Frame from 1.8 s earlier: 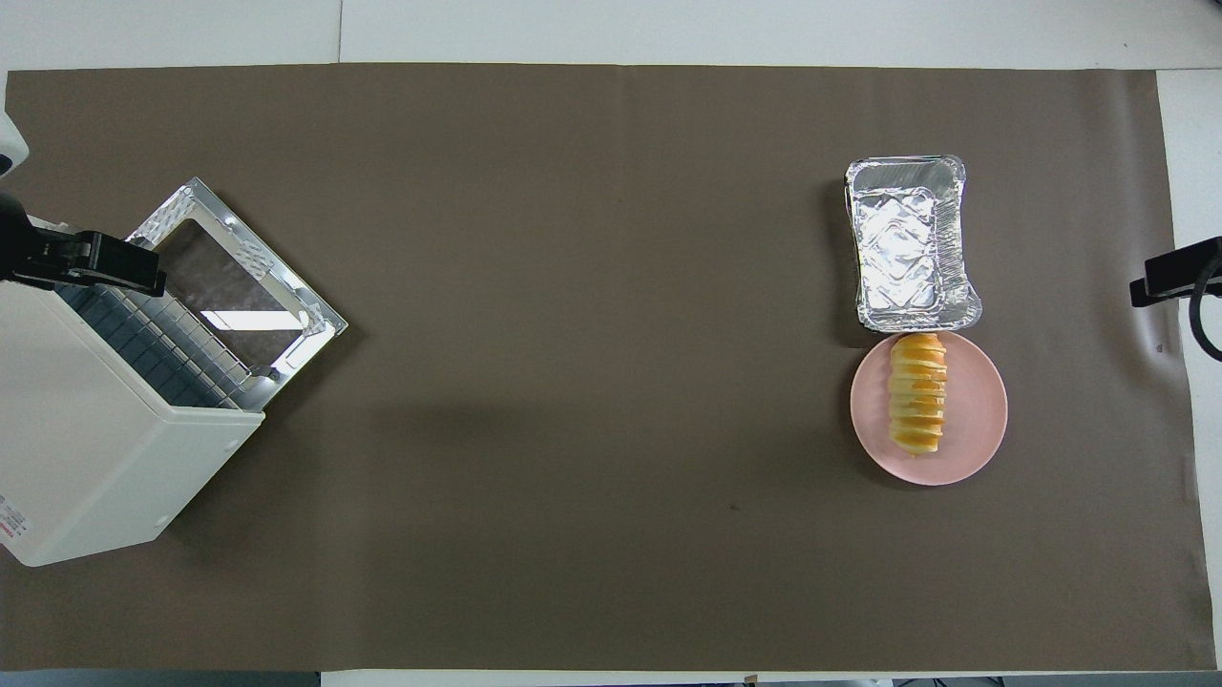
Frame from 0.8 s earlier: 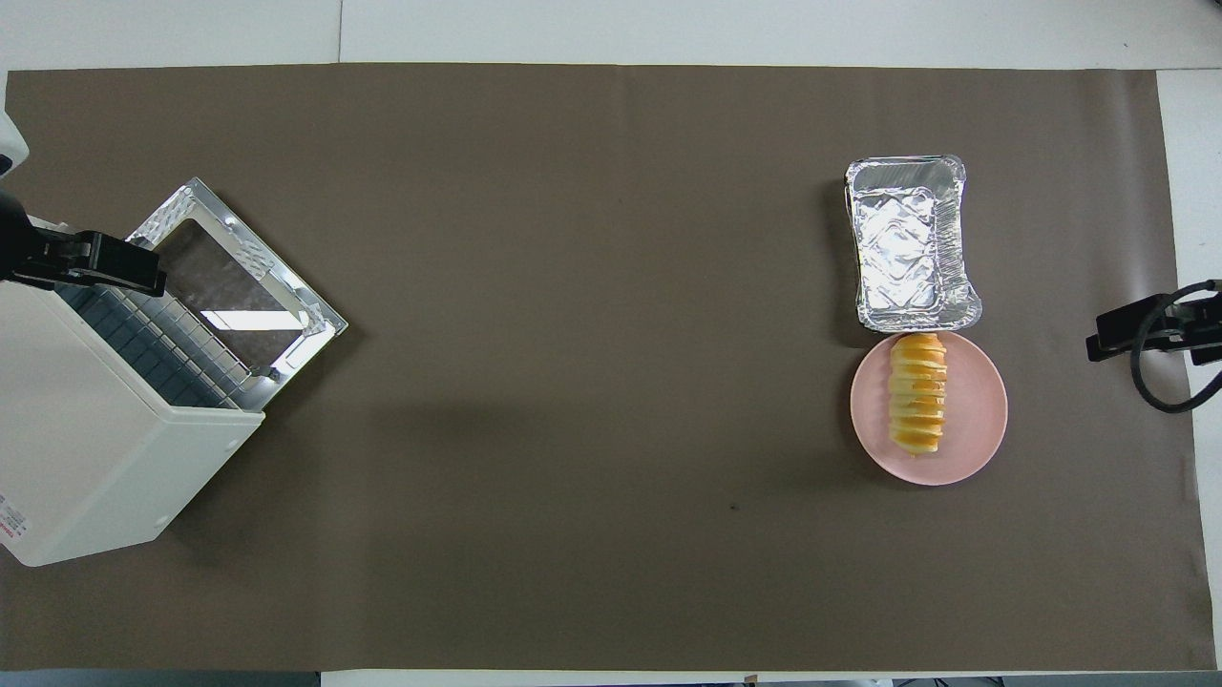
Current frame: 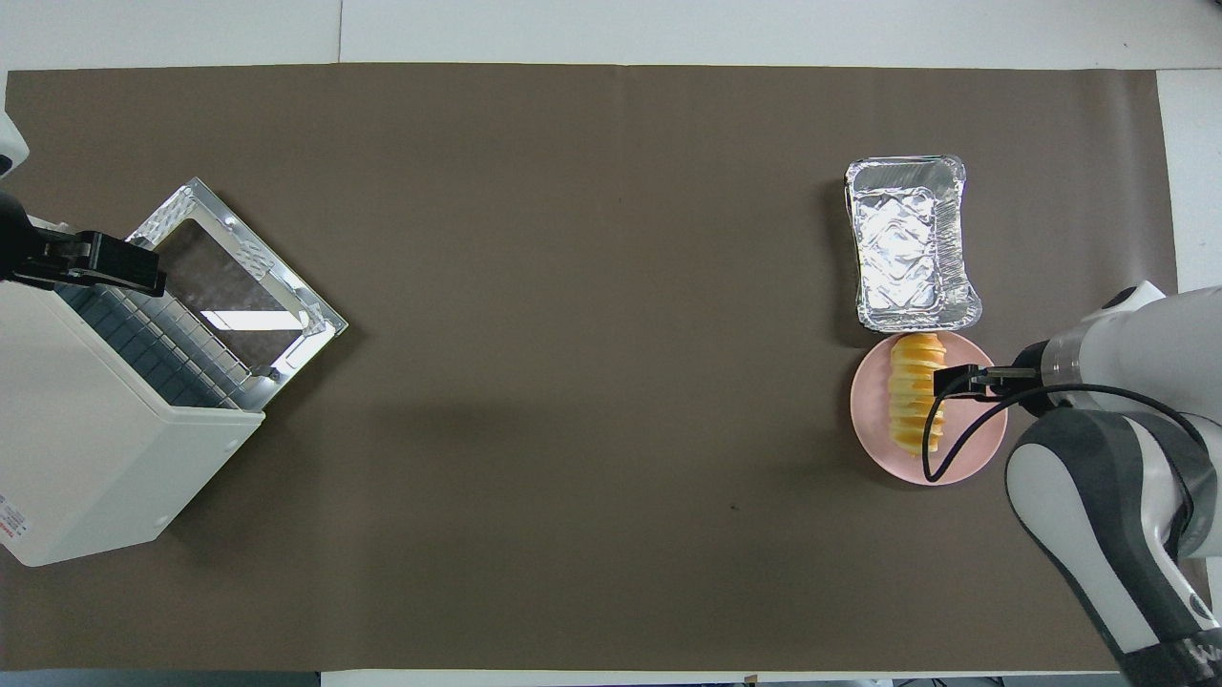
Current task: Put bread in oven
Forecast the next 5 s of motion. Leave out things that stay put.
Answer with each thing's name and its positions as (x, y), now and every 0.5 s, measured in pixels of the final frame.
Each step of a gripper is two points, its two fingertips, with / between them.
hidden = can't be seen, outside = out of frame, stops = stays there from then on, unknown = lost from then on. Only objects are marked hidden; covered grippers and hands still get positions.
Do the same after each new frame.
ridged yellow bread: (918, 393) (918, 393) (918, 393) (918, 394) (920, 399) (944, 344) (956, 280) (946, 237) (907, 249) (892, 256) (892, 256)
robot's right gripper: (998, 393)/(924, 388) (964, 386)/(893, 385) (952, 393)/(884, 394) (929, 397)/(900, 398) (919, 406)/(911, 406) (953, 356)/(943, 356) (971, 274)/(960, 275) (954, 242)/(941, 245) (924, 249)/(903, 254) (946, 240)/(882, 253) (1001, 233)/(935, 244)

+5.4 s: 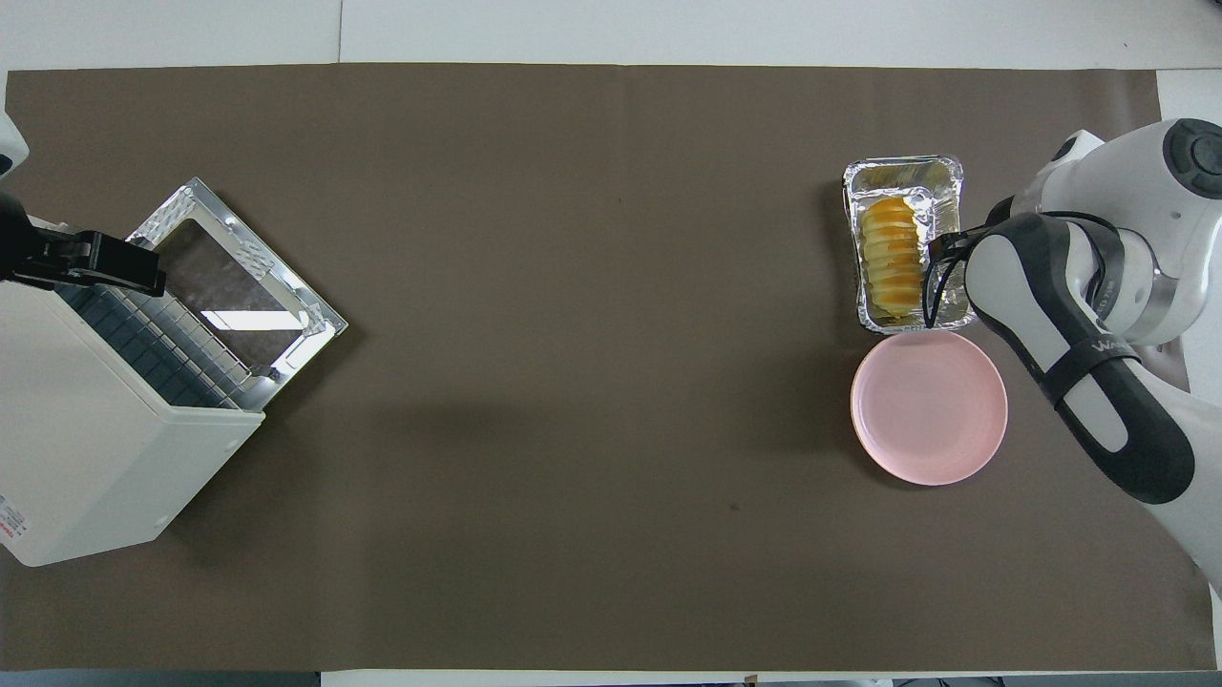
ridged yellow bread: (892, 256) (893, 257) (878, 248) (767, 199) (634, 221) (576, 242) (570, 260) stops
aluminium foil tray: (909, 244) (910, 244) (894, 235) (781, 186) (642, 208) (582, 228) (573, 250) stops
robot's left gripper: (151, 282)/(45, 277) (151, 282)/(45, 277) (151, 282)/(45, 277) (149, 282)/(43, 277) (147, 287)/(41, 282) (149, 290)/(43, 291) (153, 292)/(46, 294) (195, 293)/(92, 292) (464, 223)/(375, 235) (649, 257)/(575, 273) (658, 262)/(592, 280)
robot's right gripper: (976, 250)/(934, 257) (948, 259)/(947, 259) (921, 231)/(920, 231) (813, 206)/(812, 206) (672, 236)/(671, 236) (629, 248)/(628, 248) (638, 261)/(613, 262) (723, 214)/(649, 219) (960, 216)/(869, 221) (1155, 282)/(1054, 279) outside/(1123, 278)

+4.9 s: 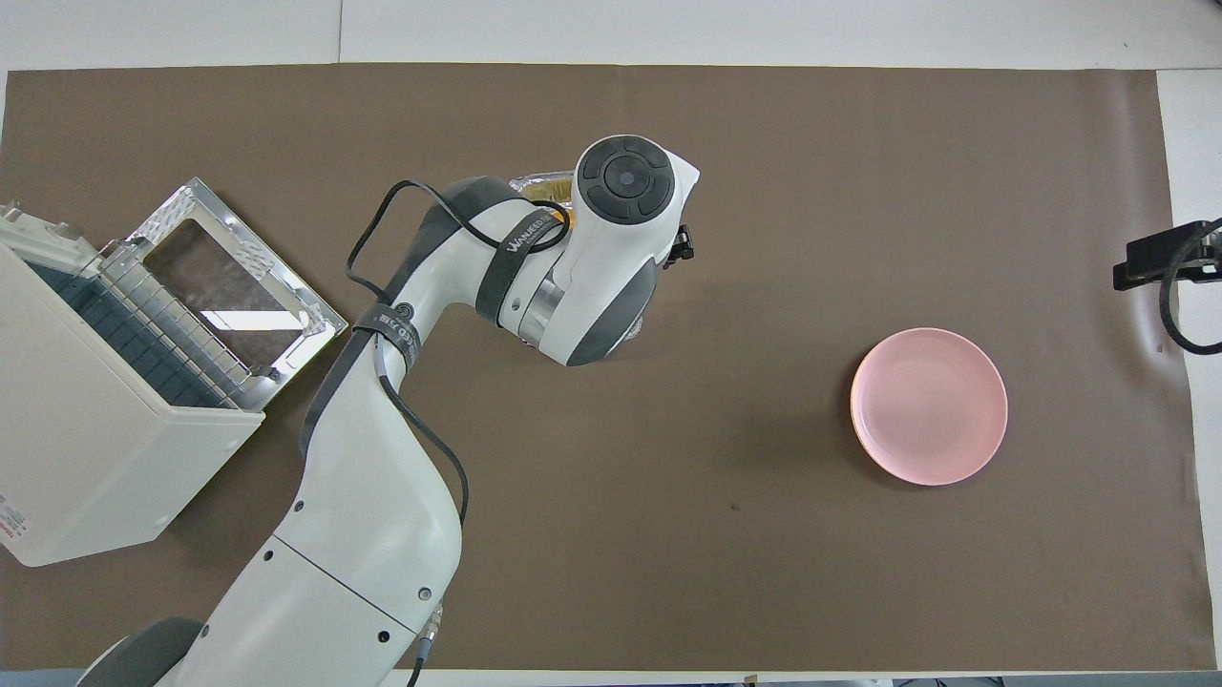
ridged yellow bread: (569, 267) (569, 267) (569, 267) (571, 267) (571, 266) (487, 245) (348, 250) (262, 265) (209, 275) (181, 284) (154, 298)
aluminium foil tray: (571, 258) (571, 258) (571, 258) (574, 257) (574, 255) (485, 238) (344, 238) (255, 253) (201, 265) (172, 274) (144, 288)
robot's left gripper: (659, 258)/(591, 276) (662, 265)/(598, 283) (668, 272)/(609, 289) (634, 276)/(628, 278) (619, 279)/(618, 279) (521, 238)/(520, 239) (375, 209)/(373, 210) (310, 226)/(309, 227) (262, 235)/(261, 237) (236, 250)/(235, 251) (201, 263)/(200, 264)
robot's right gripper: outside/(1123, 277) outside/(1129, 287) (1220, 289)/(1116, 288) (1211, 285)/(1107, 291) (1196, 280)/(1095, 284) stops

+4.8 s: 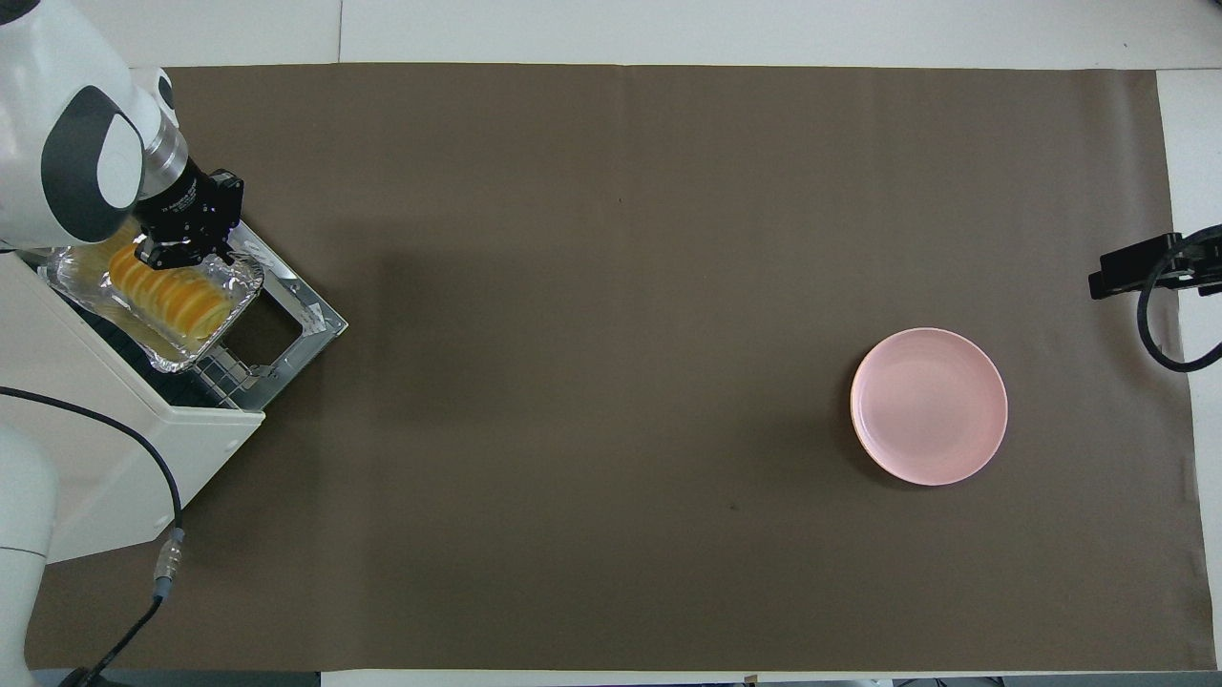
ridged yellow bread: (168, 290) (135, 310) (123, 323) (133, 336) stops
aluminium foil tray: (158, 281) (125, 299) (113, 312) (125, 321) stops
robot's left gripper: (215, 257)/(214, 258) (187, 271)/(186, 272) (173, 296)/(172, 297) (188, 301)/(187, 302) (191, 309)/(190, 310) (188, 312)/(187, 312) (201, 304)/(171, 324) (216, 279)/(145, 324) (222, 248)/(147, 292) (240, 236)/(155, 267) (155, 285)/(50, 313)

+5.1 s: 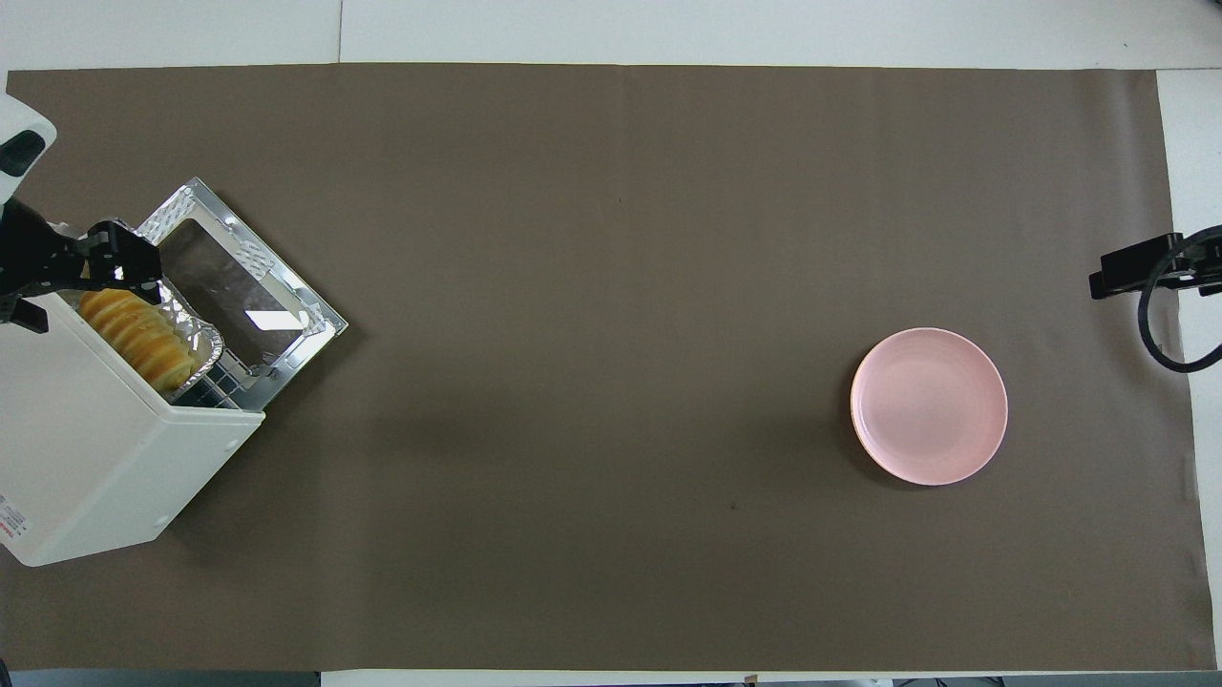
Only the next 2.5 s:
robot's left gripper: (146, 293)/(39, 320) (100, 324)/outside (137, 313)/(32, 327) (142, 305)/(38, 319) (141, 296)/(37, 309) (141, 294)/(38, 307)

